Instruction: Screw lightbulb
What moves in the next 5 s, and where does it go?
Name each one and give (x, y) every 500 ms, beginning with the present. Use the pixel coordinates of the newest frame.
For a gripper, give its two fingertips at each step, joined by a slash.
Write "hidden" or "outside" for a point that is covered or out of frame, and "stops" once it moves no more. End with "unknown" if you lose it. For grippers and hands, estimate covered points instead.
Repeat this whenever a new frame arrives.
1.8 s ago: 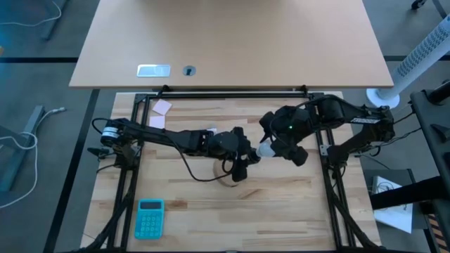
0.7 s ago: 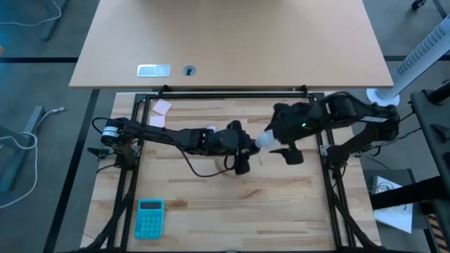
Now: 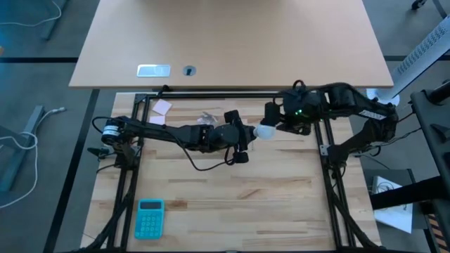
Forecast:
robot's right gripper: (260, 123)/(274, 128) (255, 132)/(270, 136) (252, 133)/(267, 135) (255, 134)/(270, 137) (256, 133)/(266, 135) (255, 133)/(266, 134) (257, 135)/(264, 127) (259, 138)/(260, 124) (264, 136)/(255, 125) stops

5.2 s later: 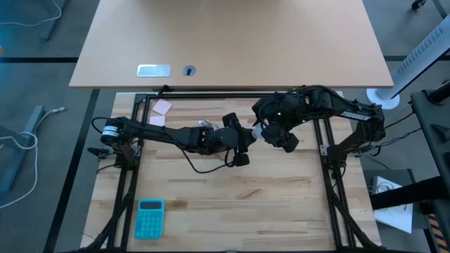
robot's right gripper: (264, 139)/(254, 127) (265, 138)/(254, 121) (273, 142)/(262, 123) (281, 120)/(294, 109) (276, 123)/(288, 134) (277, 125)/(288, 141) (266, 126)/(275, 144) (259, 125)/(269, 141) (255, 122)/(266, 139) (252, 126)/(263, 141) (253, 129)/(265, 143)

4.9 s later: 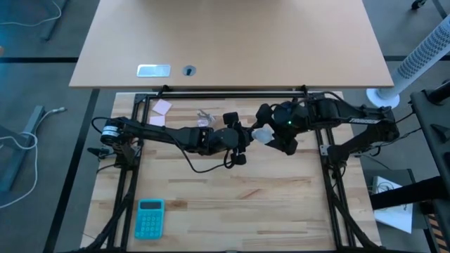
white light bulb: (262, 135) (262, 134) (262, 134) (262, 134) (262, 134) (264, 135) (264, 137) (266, 139) (264, 144) (263, 145) (273, 138)
lamp socket with round wooden base: (229, 138) (229, 138) (229, 138) (229, 138) (229, 138) (231, 142) (233, 153) (233, 160) (229, 160) (227, 161) (223, 156)
robot's left gripper: (250, 128)/(251, 137) (250, 128)/(251, 137) (250, 128)/(251, 137) (250, 130)/(252, 138) (250, 129)/(252, 138) (254, 135)/(255, 144) (257, 142)/(257, 150) (257, 146)/(256, 153) (253, 150)/(252, 158) (252, 152)/(250, 160) (247, 146)/(247, 154)
robot's right gripper: (252, 129)/(264, 143) (254, 124)/(265, 140) (256, 127)/(263, 138) (256, 129)/(265, 137) (256, 130)/(265, 131) (256, 137)/(261, 128) (260, 144)/(257, 131) (263, 147)/(255, 136) (262, 151)/(255, 140) (263, 153)/(255, 142) (271, 145)/(265, 134)

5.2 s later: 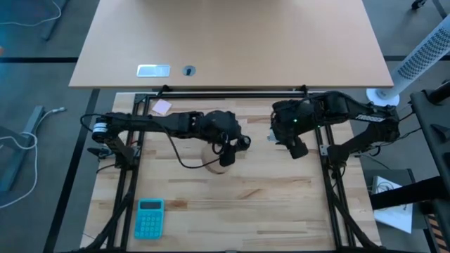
white light bulb: (277, 135) (284, 138) (293, 144) (301, 151) (305, 154) (307, 155) (307, 155) (307, 154) stops
lamp socket with round wooden base: (222, 154) (234, 145) (231, 144) (226, 144) (224, 146) (223, 149) (223, 150) (226, 149) (232, 149) stops
robot's left gripper: (245, 138)/(245, 147) (244, 123)/(248, 131) (239, 123)/(243, 130) (237, 127)/(241, 134) (238, 136)/(241, 144) (237, 137)/(240, 145) (236, 138)/(239, 146) (240, 136)/(243, 144) (235, 131)/(240, 138) (232, 135)/(237, 145) (220, 141)/(226, 154)
robot's right gripper: (276, 142)/(271, 131) (284, 150)/(282, 140) (301, 156)/(297, 147) (304, 159)/(301, 150) (308, 160)/(305, 152) (308, 163)/(304, 152) (307, 163)/(302, 151) (309, 160)/(307, 145) (297, 154)/(300, 140) (294, 157)/(298, 143) (289, 154)/(292, 140)

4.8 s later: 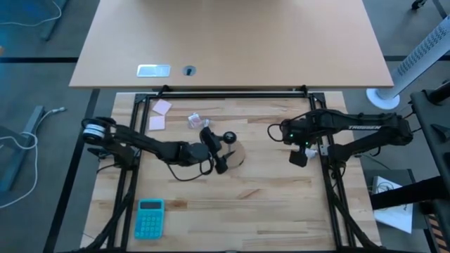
robot's left gripper: (227, 139)/(233, 151) (207, 147)/(213, 159) (198, 140)/(202, 153) (198, 143)/(196, 160) (186, 139)/(182, 157) (174, 137)/(169, 154) (166, 133)/(161, 149) (161, 139)/(155, 154) (165, 142)/(160, 158) (171, 146)/(167, 162) (172, 157)/(165, 172)
robot's right gripper: (291, 156)/(294, 142) (286, 156)/(287, 143) (270, 148)/(271, 136) (275, 146)/(272, 131) (298, 140)/(294, 123) (301, 137)/(297, 119) (310, 135)/(306, 118) (311, 141)/(307, 125) (323, 141)/(318, 125) (310, 146)/(306, 131) (300, 152)/(296, 137)

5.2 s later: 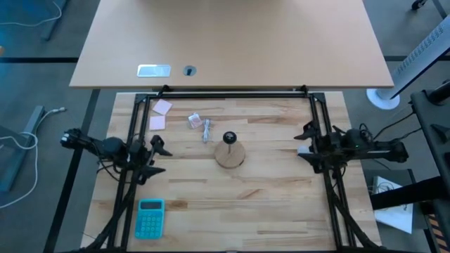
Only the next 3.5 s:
robot's left gripper: (173, 153)/(168, 167) (173, 145)/(169, 160) (180, 142)/(178, 156) (183, 156)/(177, 169) (185, 163)/(179, 171) (187, 163)/(181, 172) stops
robot's right gripper: (296, 154)/(292, 140) (291, 158)/(288, 144) (291, 164)/(286, 150) (287, 166)/(283, 154) stops

